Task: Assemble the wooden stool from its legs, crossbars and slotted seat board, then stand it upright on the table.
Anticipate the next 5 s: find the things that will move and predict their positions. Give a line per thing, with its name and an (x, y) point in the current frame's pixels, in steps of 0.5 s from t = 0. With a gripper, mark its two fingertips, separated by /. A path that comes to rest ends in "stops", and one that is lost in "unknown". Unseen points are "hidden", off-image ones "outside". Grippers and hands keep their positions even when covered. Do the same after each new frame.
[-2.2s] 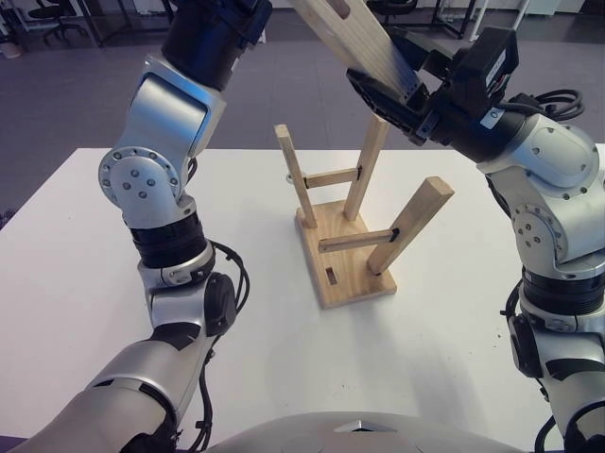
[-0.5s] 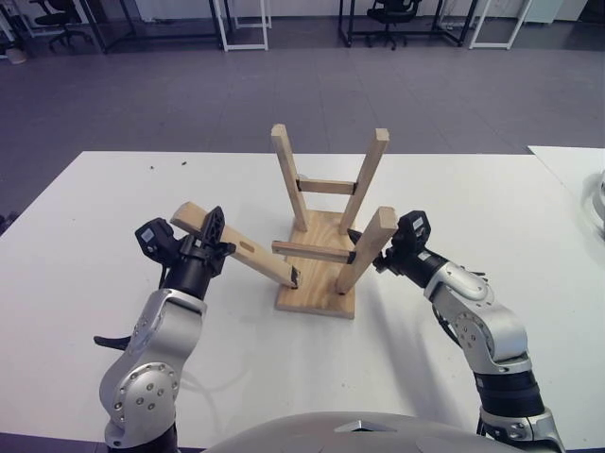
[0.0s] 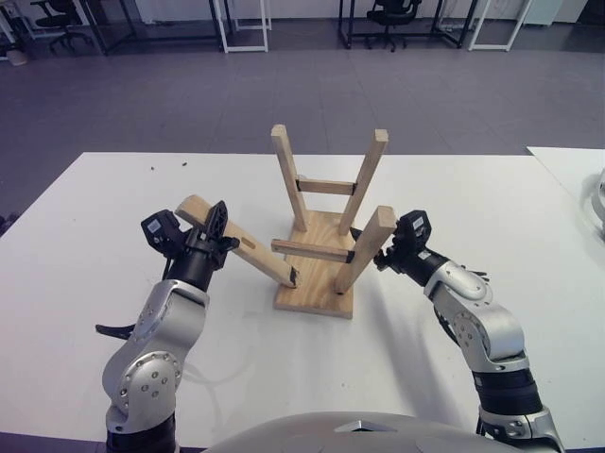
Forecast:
wooden stool frame with slotted seat: (326, 233) (327, 234) (320, 232) (324, 230) (326, 229) (329, 230) (343, 231) (363, 229) (362, 225) (352, 222) (344, 227)
wooden leg with slot: (237, 242) (265, 235) (258, 235) (259, 232) (261, 232) (271, 234) (289, 234) (311, 231) (311, 229) (305, 230) (295, 232)
left gripper: (222, 201)/(207, 207) (269, 193)/(245, 199) (263, 195)/(237, 201) (274, 209)/(225, 204) (274, 187)/(216, 184) (275, 147)/(253, 151) (280, 126)/(269, 132) (311, 114)/(292, 118) (322, 104)/(278, 100) (301, 102)/(264, 102) (292, 163)/(254, 150)
right gripper: (350, 227)/(380, 219) (354, 221)/(386, 213) (360, 216)/(388, 205) (367, 197)/(397, 187) (326, 134)/(368, 104) (303, 203)/(320, 162) (309, 228)/(314, 190) (343, 200)/(357, 167) (415, 109)/(447, 95) (424, 99)/(452, 94) (399, 176)/(422, 169)

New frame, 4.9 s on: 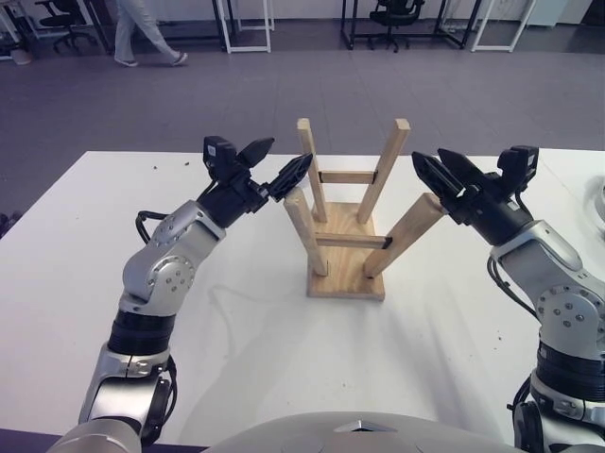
wooden stool frame with slotted seat: (352, 224) (315, 242) (315, 259) (308, 253) (322, 251) (325, 252) (320, 258) (316, 265) (312, 263) (312, 259) (316, 251)
wooden leg with slot: (306, 232) (251, 229) (242, 237) (254, 212) (269, 205) (270, 214) (269, 245) (266, 253) (264, 252) (261, 261) (258, 283)
left gripper: (312, 154)/(274, 139) (212, 201)/(171, 196) (243, 313)/(220, 275) (240, 294)/(209, 267) (254, 292)/(215, 271) (251, 300)/(210, 278) (239, 300)/(207, 264) (252, 330)/(237, 281) (253, 319)/(241, 284) (252, 290)/(243, 272) (248, 235)/(239, 237)
right gripper: (413, 153)/(439, 149) (343, 271)/(355, 247) (388, 265)/(407, 251) (387, 275)/(409, 260) (388, 293)/(408, 277) (400, 297)/(421, 282) (409, 294)/(425, 267) (399, 325)/(406, 283) (385, 314)/(395, 281) (383, 287)/(393, 269) (399, 237)/(407, 241)

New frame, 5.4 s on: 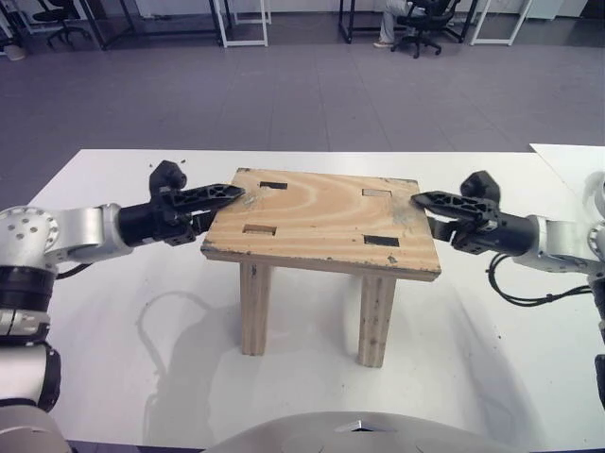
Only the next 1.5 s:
left gripper: (245, 191)/(236, 210) (194, 200)/(175, 210) (218, 216)/(171, 217) (210, 203)/(159, 206)
right gripper: (411, 197)/(418, 219) (476, 203)/(500, 211) (494, 215)/(543, 218) (491, 210)/(539, 213)

